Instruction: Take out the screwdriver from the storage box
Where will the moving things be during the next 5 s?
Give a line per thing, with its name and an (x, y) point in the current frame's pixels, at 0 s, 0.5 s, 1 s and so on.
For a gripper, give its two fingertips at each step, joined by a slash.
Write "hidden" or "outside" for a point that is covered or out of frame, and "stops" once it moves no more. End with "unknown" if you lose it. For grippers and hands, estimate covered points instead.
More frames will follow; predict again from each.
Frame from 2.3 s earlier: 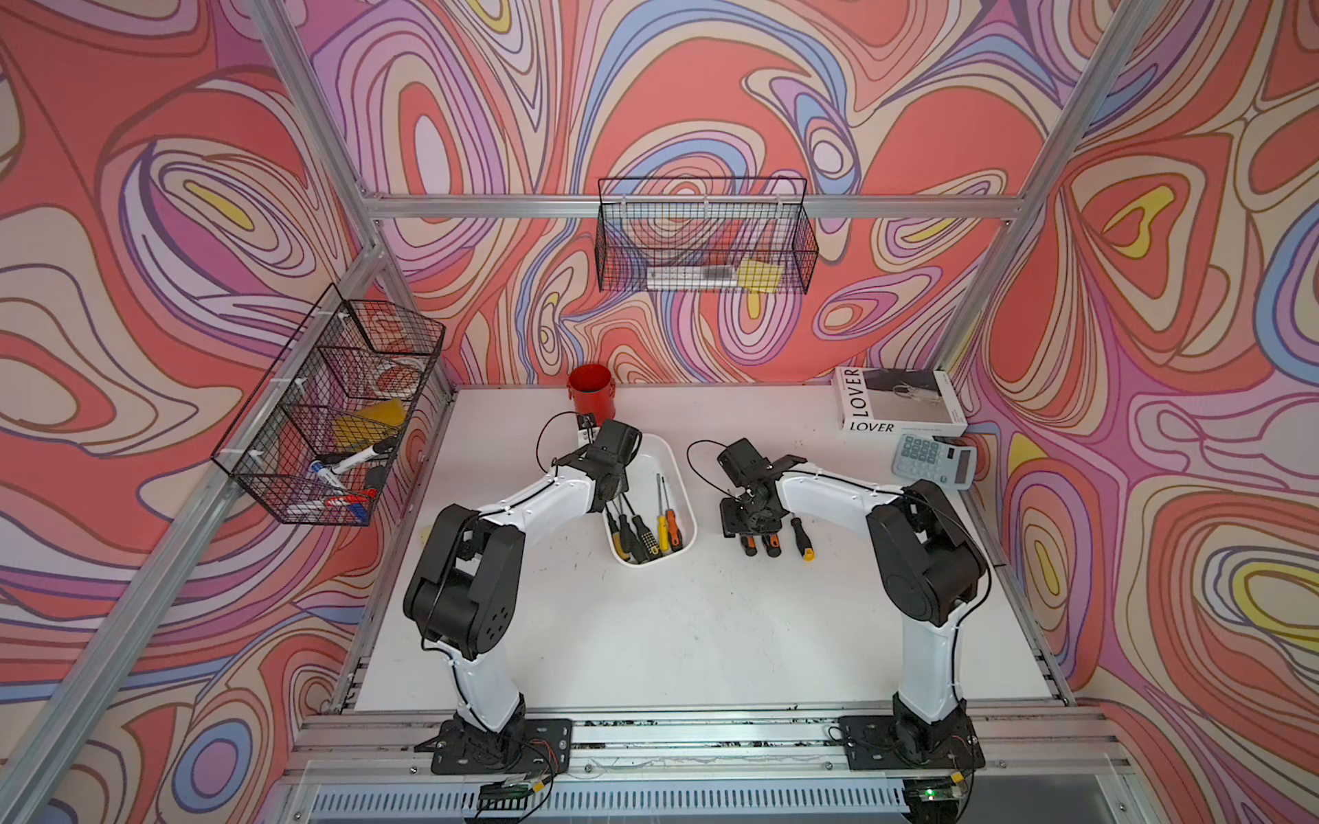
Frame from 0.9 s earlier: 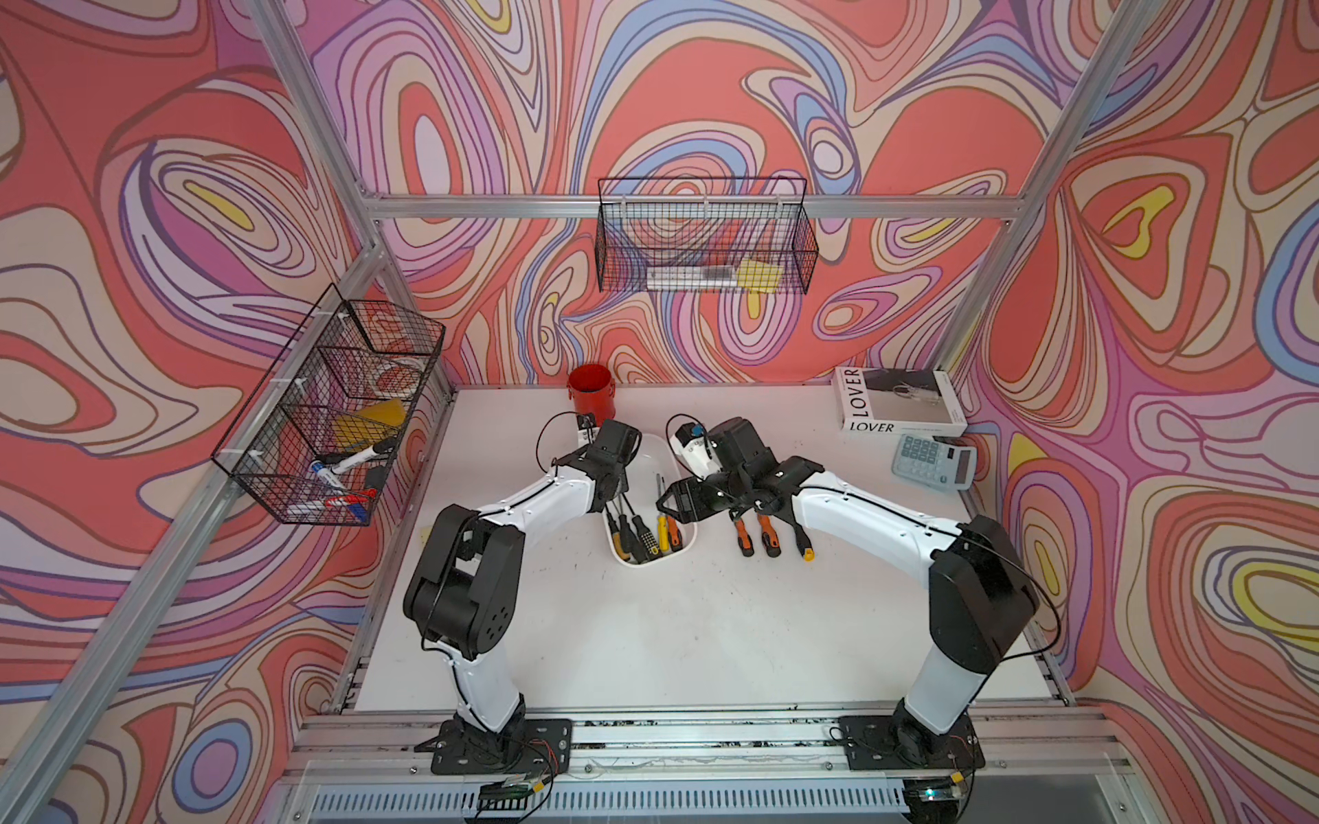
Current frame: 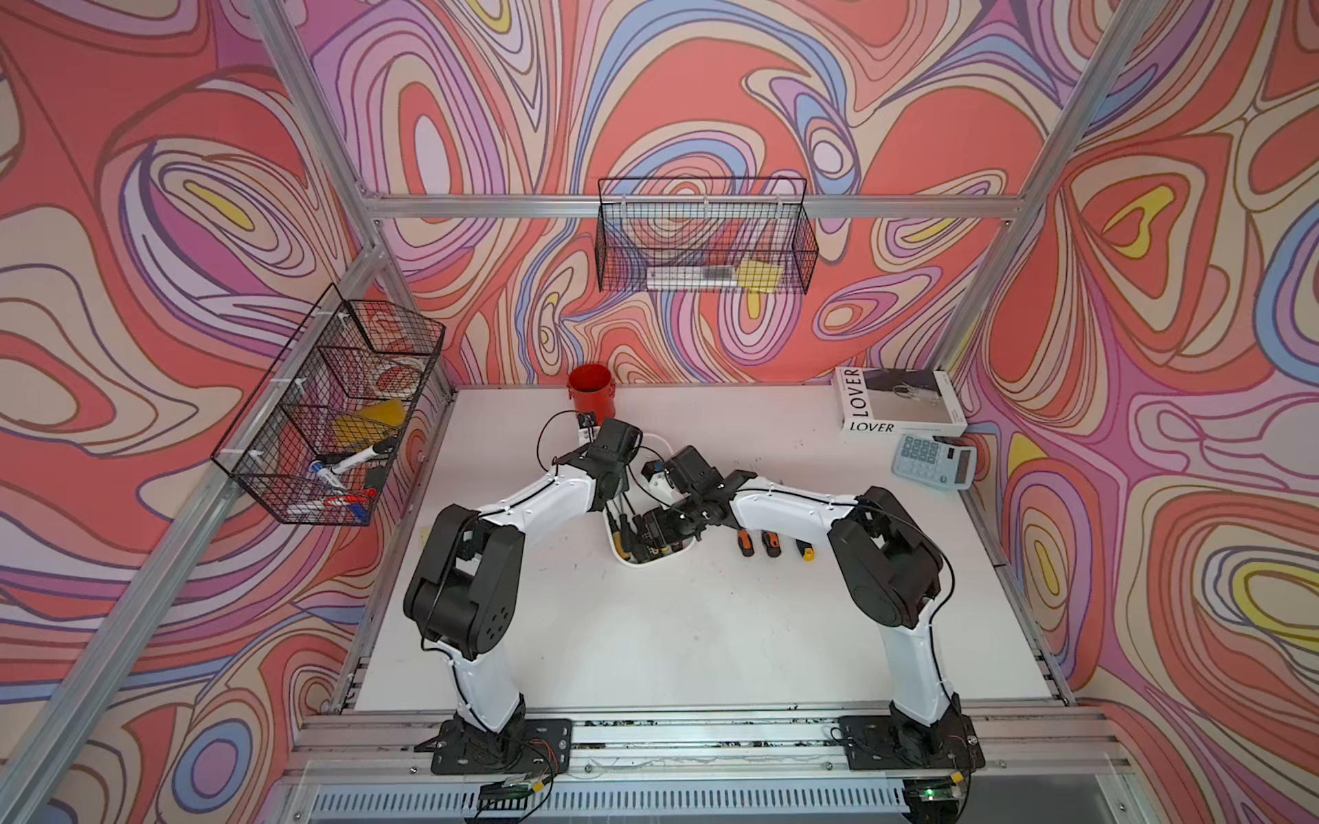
black screwdriver with yellow markings: (637, 523) (637, 523) (638, 520) (640, 516) (641, 515) (659, 498) (690, 471) (752, 466) (816, 484) (813, 505) (803, 510)
robot's right gripper: (637, 541)/(655, 534) (635, 540)/(652, 533) (642, 532)/(660, 526) (634, 531)/(658, 523) (648, 530)/(658, 527) (652, 523)/(663, 520) (665, 496)/(676, 494) (769, 475)/(781, 474) (812, 501)/(824, 501) (806, 524)/(818, 523) (791, 527)/(803, 526)

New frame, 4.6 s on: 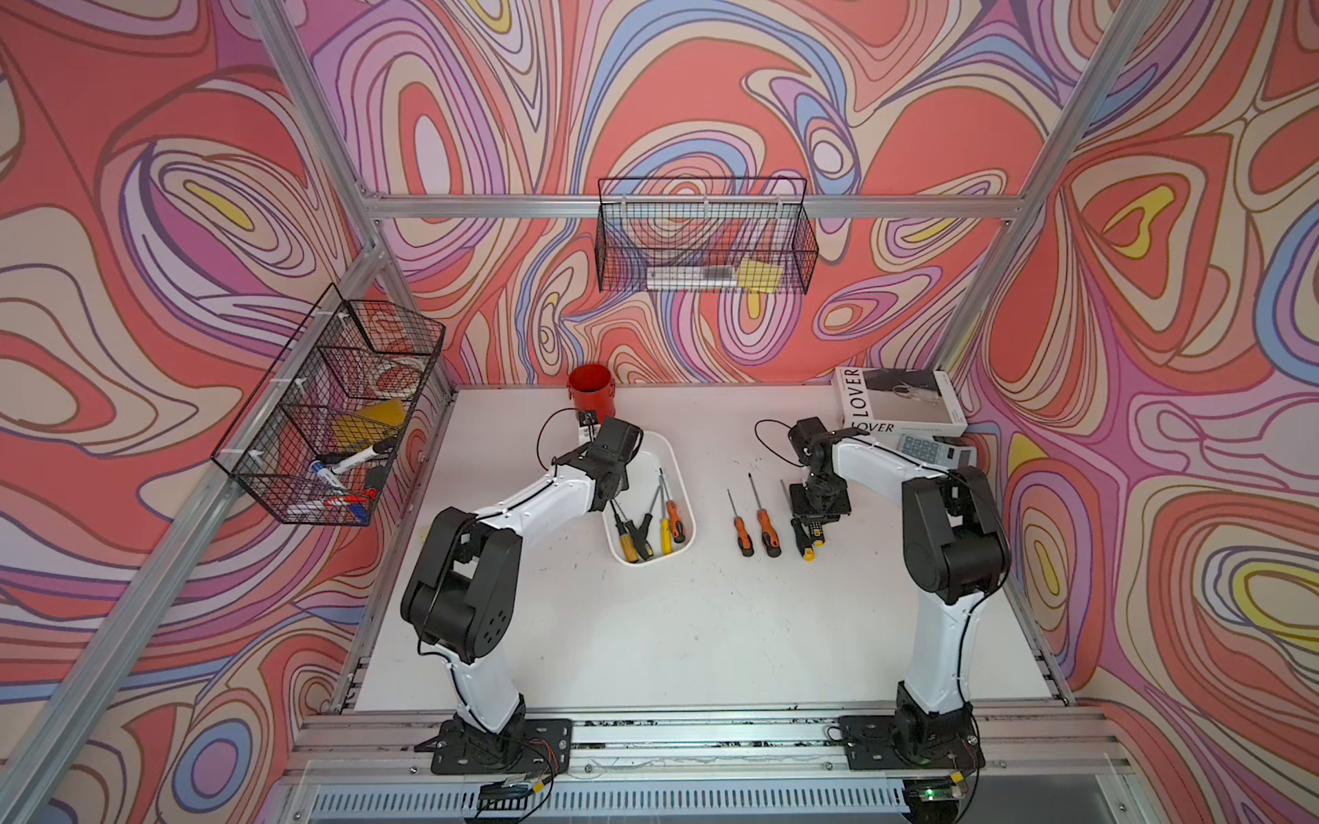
robot's right gripper: (806, 524)/(817, 524) (789, 527)/(801, 527) (780, 528)/(812, 527) (783, 504)/(820, 503) (728, 453)/(764, 454) (662, 483)/(684, 491) (633, 512)/(652, 521) (626, 519)/(647, 528) (629, 534)/(651, 542) stops

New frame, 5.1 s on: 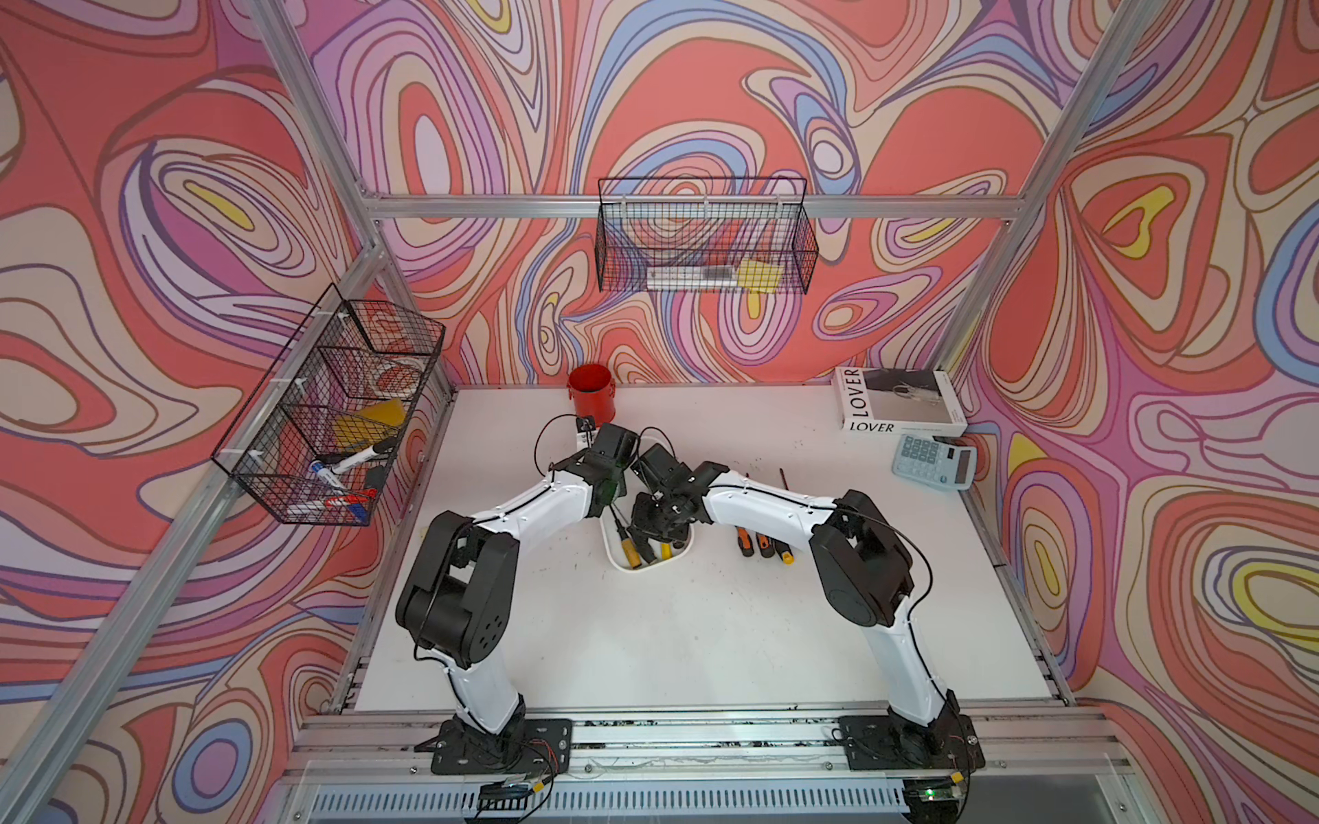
slim black screwdriver: (647, 515) (649, 503) (674, 486) (719, 494) (723, 521) stops
robot's right gripper: (637, 531)/(646, 533) (640, 516)/(649, 518) (666, 491)/(674, 492) (715, 504)/(723, 503) (721, 532)/(729, 531) (724, 538)/(732, 536) (720, 537)/(741, 534) (701, 477)/(730, 476) (669, 512)/(693, 504) (644, 555)/(664, 536) (636, 550)/(654, 533)

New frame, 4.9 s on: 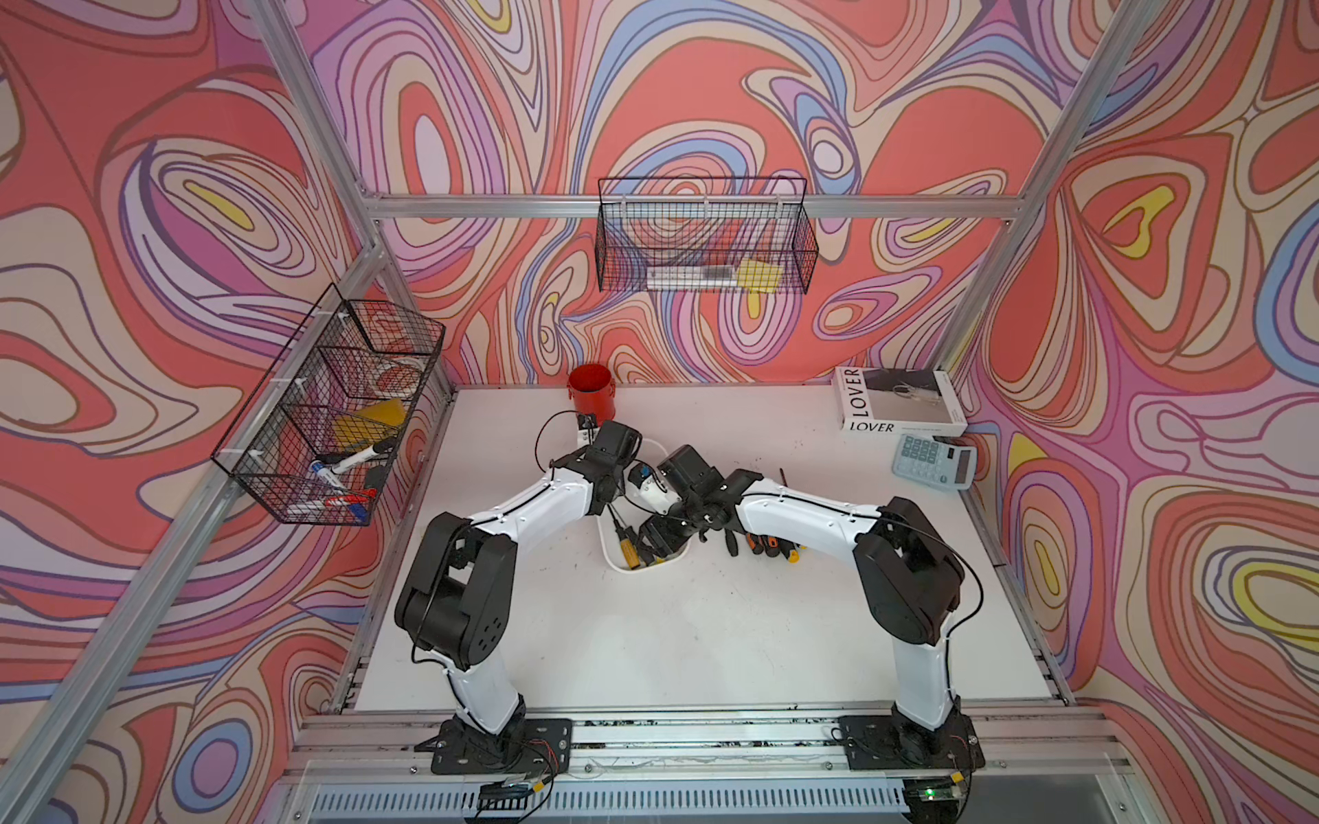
slim orange screwdriver: (670, 521) (665, 521) (665, 522) (659, 520) (651, 531) (652, 543) (659, 539) (666, 535) (673, 528) stops
robot's right gripper: (638, 546)/(657, 529) (631, 548)/(649, 533) (631, 546)/(650, 538) (631, 518)/(652, 516) (640, 517)/(661, 515) (634, 526)/(653, 528) (652, 506)/(671, 512) (656, 505)/(675, 510) (648, 531)/(668, 536) (641, 546)/(664, 549) (639, 540)/(654, 542)

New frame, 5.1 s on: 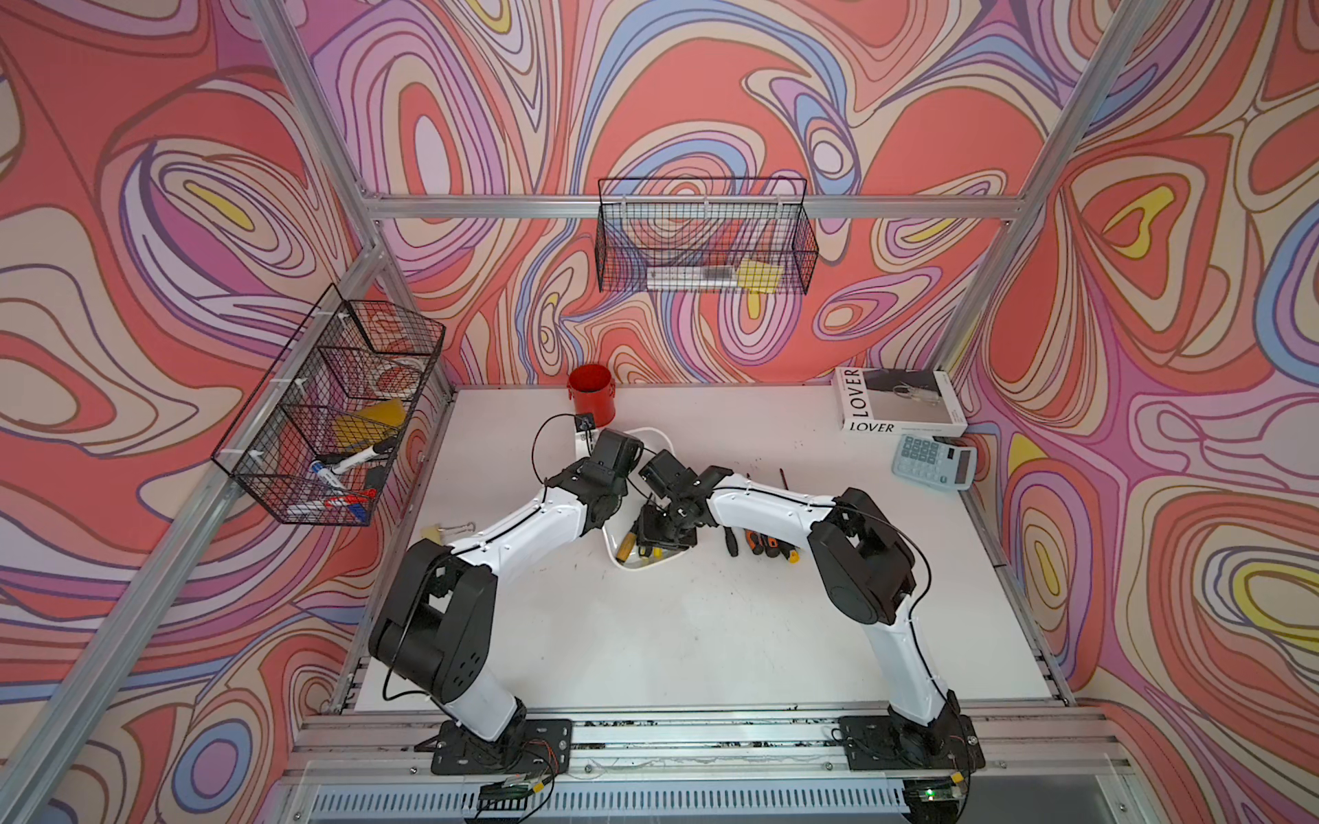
small yellow screwdriver: (659, 529) (663, 526) (667, 523) (670, 521) (669, 525) (668, 528) (670, 528) (670, 527) (668, 523) (672, 521) (699, 488)
black screwdriver with yellow markings: (649, 521) (658, 516) (667, 511) (672, 507) (669, 508) (667, 510) (666, 512) stops
robot's right gripper: (639, 542)/(659, 545) (651, 542)/(663, 543) (659, 517)/(671, 518) (663, 512)/(675, 512) (650, 531)/(664, 531) (658, 531)/(669, 531) (664, 530)/(684, 529) (665, 536)/(682, 535) (663, 533)/(674, 532) (668, 531)/(674, 530) (685, 494)/(692, 494)

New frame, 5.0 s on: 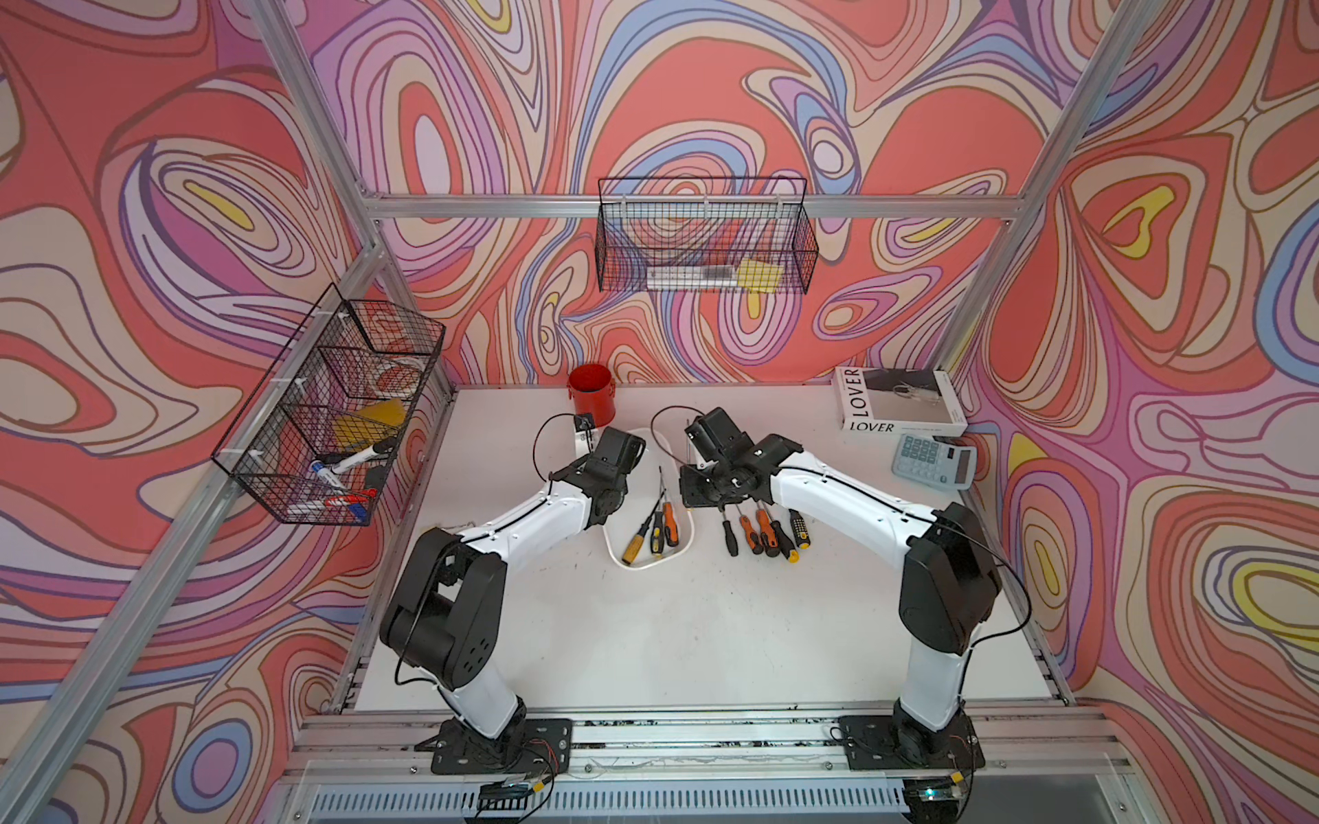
small yellow screwdriver: (699, 488) (712, 513) (715, 523) stops
black screwdriver with yellow markings: (657, 517) (657, 519) (657, 519) (657, 519) (656, 520) (655, 521) (653, 521) (653, 521) (653, 521) (656, 505) (691, 483)
robot's right gripper: (686, 494)/(692, 494) (709, 528)/(716, 527) (707, 538)/(725, 536) (699, 512)/(727, 510) (661, 498)/(690, 499) (641, 534)/(668, 535) (633, 539)/(657, 540) (643, 539)/(657, 540) (645, 540)/(652, 540) (652, 529)/(660, 529) (682, 493)/(691, 493)

